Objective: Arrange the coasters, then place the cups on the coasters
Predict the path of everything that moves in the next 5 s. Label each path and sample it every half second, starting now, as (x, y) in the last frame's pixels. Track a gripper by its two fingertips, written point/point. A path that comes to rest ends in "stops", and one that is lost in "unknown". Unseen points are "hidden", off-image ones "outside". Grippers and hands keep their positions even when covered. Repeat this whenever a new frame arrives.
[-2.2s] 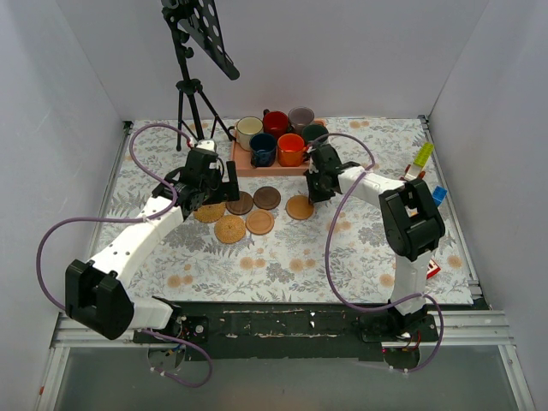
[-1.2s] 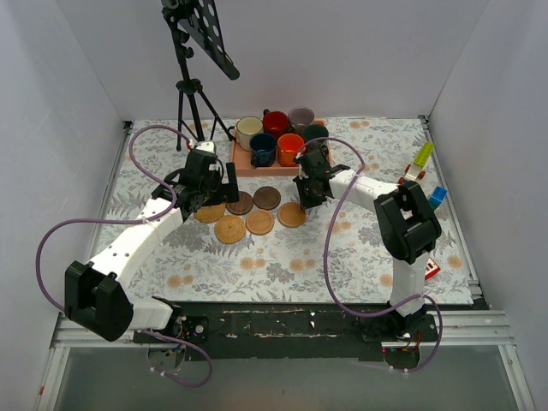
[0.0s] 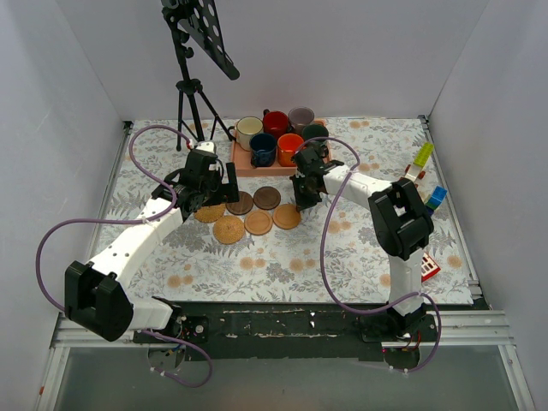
robot's left gripper: (208, 197)/(238, 194) (208, 197)/(237, 194) (208, 197)/(237, 194) (211, 182)/(240, 178) (234, 151)/(259, 145) (245, 150)/(261, 144) (246, 148)/(257, 143) (251, 152)/(254, 150) (251, 152)/(251, 151) (251, 151)/(251, 151) (250, 138)/(250, 138)
robot's right gripper: (297, 209)/(299, 208) (297, 208)/(300, 208) (292, 206)/(303, 204) (289, 184)/(304, 182) (310, 153)/(326, 151) (322, 140)/(337, 138) (332, 136)/(346, 134) (345, 131)/(359, 129) stops

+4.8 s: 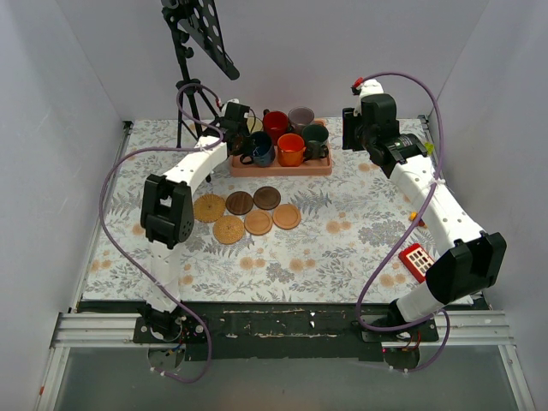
dark blue mug: (260, 149) (253, 144) (233, 163) (212, 181) (208, 186) (205, 188) (205, 193) (205, 196) stops
robot's left gripper: (250, 148)/(250, 148) (248, 140)/(249, 140) (230, 159)/(231, 159) (201, 177)/(201, 177) (193, 181)/(193, 181) (195, 182)/(196, 182) (196, 189)/(197, 189) stops

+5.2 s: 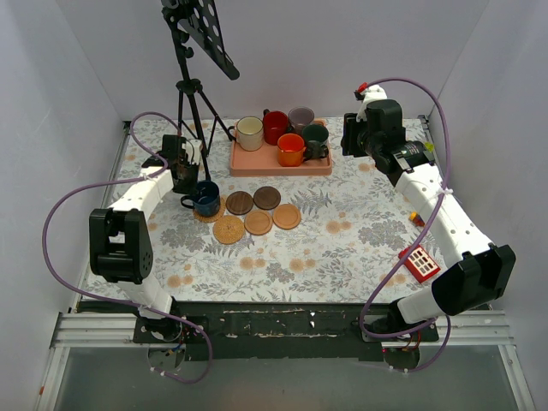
robot's left gripper: (195, 192)/(196, 192) (196, 194)/(196, 194) (195, 193)/(195, 193) (193, 193)/(193, 193) (191, 193)/(194, 194) (185, 191)/(197, 192) (173, 170)/(200, 170) (153, 143)/(181, 132) (152, 151)/(179, 136) stops
robot's right gripper: (342, 140)/(356, 139) (342, 140)/(356, 139) (342, 141)/(355, 139) (341, 141)/(355, 139) (341, 141)/(355, 140) (341, 141)/(355, 140) (341, 141)/(360, 139) (327, 131)/(343, 127) (314, 122)/(329, 120) (306, 108)/(320, 106) (308, 113)/(321, 113)

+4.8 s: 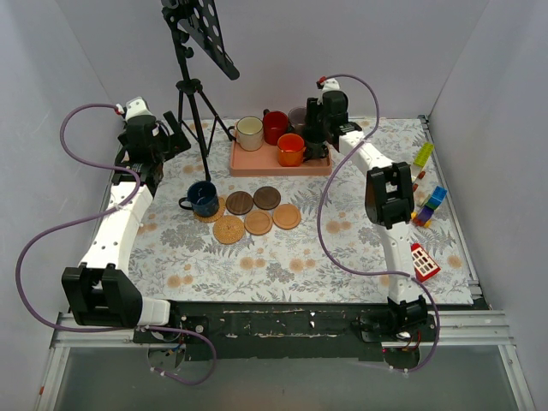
mauve mug: (301, 121) (301, 121) (301, 122) (302, 122) (306, 117) (309, 107) (303, 104) (295, 107) (288, 127) (286, 133) (287, 132)
robot's left gripper: (155, 149)/(182, 136) (154, 149)/(182, 136) (154, 149)/(183, 136) (154, 149)/(183, 137) (154, 149)/(183, 136) (155, 148)/(183, 136) (157, 145)/(185, 134) (164, 136)/(191, 126) (200, 128)/(224, 117) (224, 139)/(247, 127) (257, 151)/(275, 137)
robot's right gripper: (307, 117)/(321, 116) (309, 110)/(321, 110) (311, 115)/(317, 115) (317, 114)/(318, 114) (323, 110)/(324, 111) (325, 96)/(326, 97) (324, 86)/(325, 87) (310, 92)/(312, 93) (299, 98)/(299, 98) (299, 107)/(302, 108) (311, 125)/(320, 126)

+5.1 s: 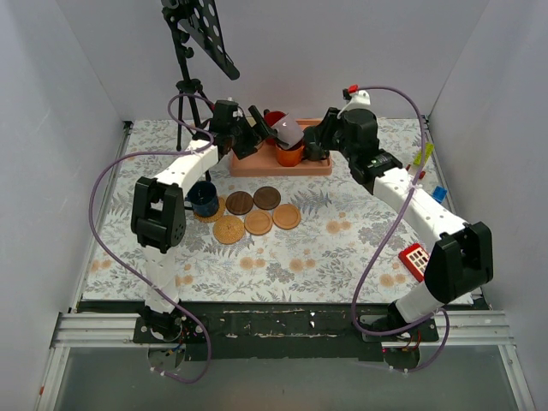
mauve mug: (287, 132) (288, 132) (288, 132) (288, 131) (294, 131) (297, 141) (282, 165) (272, 190) (271, 194) stops
robot's left gripper: (260, 149)/(278, 135) (269, 139)/(281, 128) (280, 136)/(284, 133) (283, 135)/(285, 135) (288, 135)/(290, 135) (292, 139)/(294, 139) (270, 169)/(272, 170) (261, 196)/(263, 198) (260, 197)/(262, 199) (260, 197)/(262, 199) (253, 186)/(271, 201)
robot's right gripper: (315, 127)/(324, 128) (318, 135)/(326, 136) (324, 137)/(332, 136) (333, 134)/(341, 132) (338, 127)/(355, 125) (353, 114)/(371, 115) (322, 136)/(333, 136) (287, 164)/(295, 164) (282, 174)/(292, 172) (277, 181)/(285, 178) (281, 181)/(281, 181)

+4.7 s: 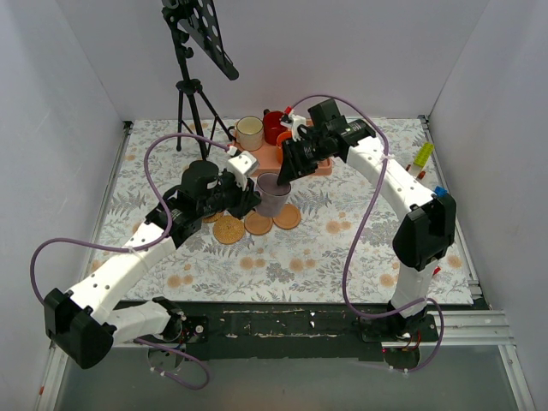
mauve mug: (271, 194) (275, 195) (268, 200) (244, 209) (224, 217) stops
robot's left gripper: (261, 197)/(263, 199) (246, 181)/(271, 194) (202, 174)/(230, 163) (189, 178)/(218, 166) (189, 183)/(218, 171) (190, 182)/(219, 170) (191, 184)/(219, 172) (191, 184)/(219, 173) (190, 183)/(219, 171) stops
robot's right gripper: (278, 182)/(283, 180) (290, 189)/(290, 189) (281, 188)/(281, 188) (249, 210)/(249, 210) (240, 208)/(240, 208) (240, 209)/(240, 209) (239, 212)/(240, 212) (240, 210)/(240, 210) (239, 209)/(239, 209) (238, 210)/(240, 209) (233, 208)/(242, 205)

